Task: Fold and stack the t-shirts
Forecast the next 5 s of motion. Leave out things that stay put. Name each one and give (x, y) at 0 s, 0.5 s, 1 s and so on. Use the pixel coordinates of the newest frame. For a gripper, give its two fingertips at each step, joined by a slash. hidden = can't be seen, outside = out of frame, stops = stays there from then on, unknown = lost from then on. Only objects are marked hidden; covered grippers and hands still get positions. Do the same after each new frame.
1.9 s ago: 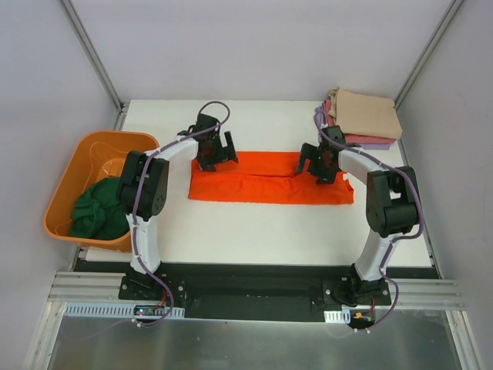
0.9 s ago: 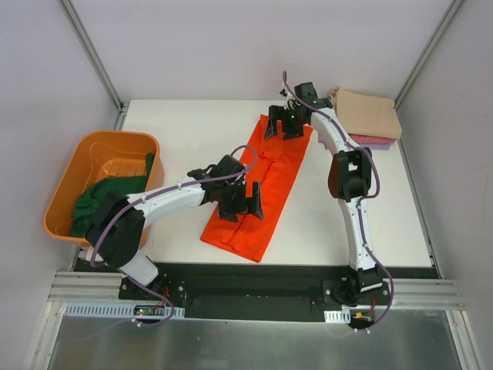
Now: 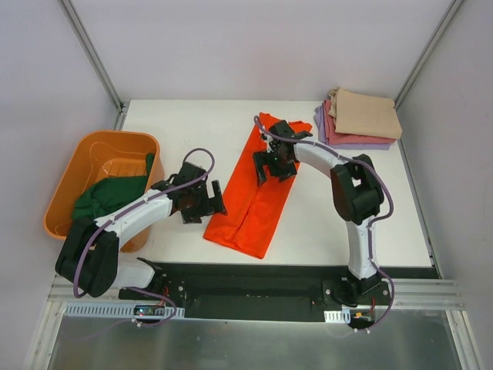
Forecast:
orange t-shirt: (260, 186) (273, 174) (273, 174) (273, 174) (273, 175) (271, 187) (270, 190) (272, 180) (271, 174) stops
robot's left gripper: (202, 220)/(226, 212) (216, 218)/(237, 211) (231, 230)/(237, 228) (231, 228)/(232, 228) (231, 227)/(231, 227) (220, 232)/(220, 232) (216, 220)/(216, 220) (235, 182)/(235, 182) (244, 162)/(245, 162) (246, 158)/(247, 158) (238, 158)/(260, 154)
robot's right gripper: (260, 185)/(280, 181) (271, 173)/(290, 168) (270, 234)/(282, 213) (272, 251)/(281, 233) (281, 242)/(283, 237) (268, 254)/(269, 254) (260, 253)/(260, 253) (280, 214)/(280, 214) (288, 191)/(288, 191) (288, 185)/(288, 184) (284, 184)/(303, 171)

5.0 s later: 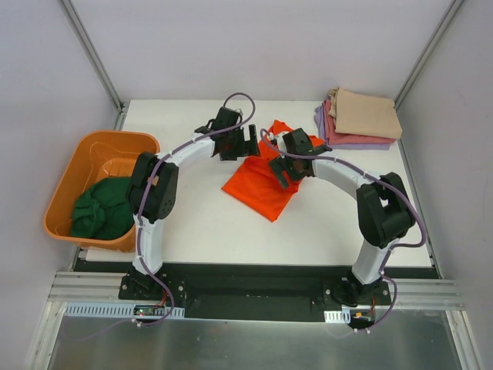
orange t-shirt: (272, 171) (272, 171) (272, 171) (272, 171) (272, 171) (273, 170) (273, 171) (273, 171) (273, 171) (271, 173) (265, 185)
robot's left gripper: (238, 158)/(260, 154) (213, 176)/(236, 170) (203, 188)/(227, 180) (206, 187)/(229, 179) (220, 189)/(230, 185) (228, 189)/(228, 189) (227, 190)/(227, 189) (226, 190)/(226, 189) (226, 190)/(226, 189) (223, 191)/(223, 191) (214, 190)/(215, 190)
robot's right gripper: (284, 183)/(304, 170) (250, 189)/(266, 177) (249, 164)/(266, 155) (272, 170)/(293, 161) (267, 190)/(286, 183) (261, 208)/(279, 194) (261, 221)/(271, 208) (266, 224)/(276, 211) (263, 225)/(271, 214) (268, 222)/(270, 220) (254, 232)/(254, 232)

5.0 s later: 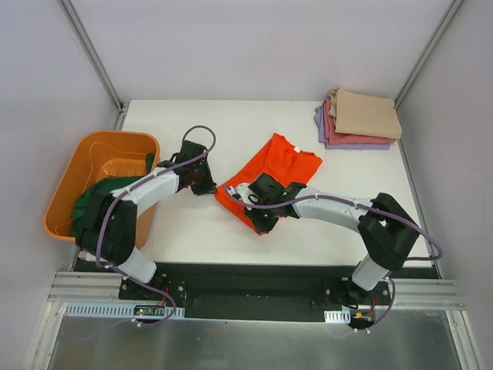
orange t-shirt: (267, 183) (240, 211) (233, 215) (238, 208) (240, 204) (240, 202) (240, 196) (242, 202) stops
robot's left gripper: (216, 190)/(216, 190) (191, 182)/(191, 182) (200, 179)/(201, 179) (224, 167)/(225, 167) (220, 164)/(242, 158) (233, 168)/(255, 162) (231, 171)/(253, 165) (214, 198)/(237, 190) (209, 194)/(233, 186) (191, 204)/(216, 195) (189, 209)/(213, 200)
robot's right gripper: (257, 231)/(257, 231) (232, 239)/(232, 239) (246, 228)/(246, 228) (267, 212)/(267, 212) (268, 203)/(282, 200) (243, 218)/(259, 211) (254, 200)/(272, 198) (266, 187)/(287, 181) (276, 176)/(298, 171) (253, 196)/(275, 191) (253, 205)/(272, 199)

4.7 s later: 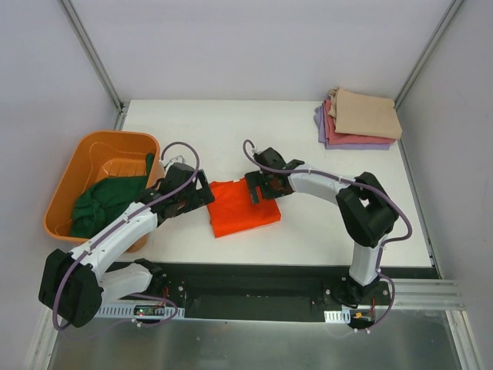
orange t-shirt: (243, 204) (240, 204) (238, 199) (258, 176) (297, 133) (325, 107) (340, 93) (350, 105) (356, 112) stops
robot's left gripper: (189, 206)/(213, 197) (189, 210)/(213, 200) (182, 206)/(206, 195) (173, 206)/(198, 194) (168, 206)/(193, 194) (158, 195)/(184, 183) (154, 194)/(180, 181) (156, 193)/(182, 181) (158, 192)/(184, 180) stops
robot's right gripper: (254, 202)/(276, 196) (252, 204)/(267, 200) (250, 197)/(250, 197) (276, 165)/(276, 165) (311, 126)/(311, 126) (336, 99)/(336, 98) (354, 86)/(354, 86) (368, 100)/(368, 100) (371, 114)/(371, 114) (367, 111)/(385, 110) (368, 106)/(393, 106)

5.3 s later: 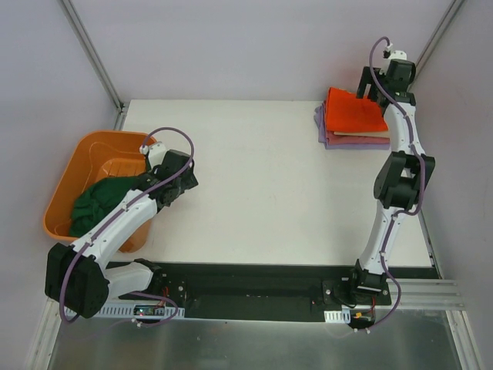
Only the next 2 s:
robot's left gripper: (161, 192)/(187, 180) (164, 190)/(189, 179) (165, 190)/(191, 178) (165, 185)/(190, 172) (180, 186)/(205, 177)
robot's right gripper: (361, 91)/(386, 94) (360, 106)/(381, 112) (374, 106)/(393, 116) (378, 94)/(399, 106) (336, 180)/(358, 189)

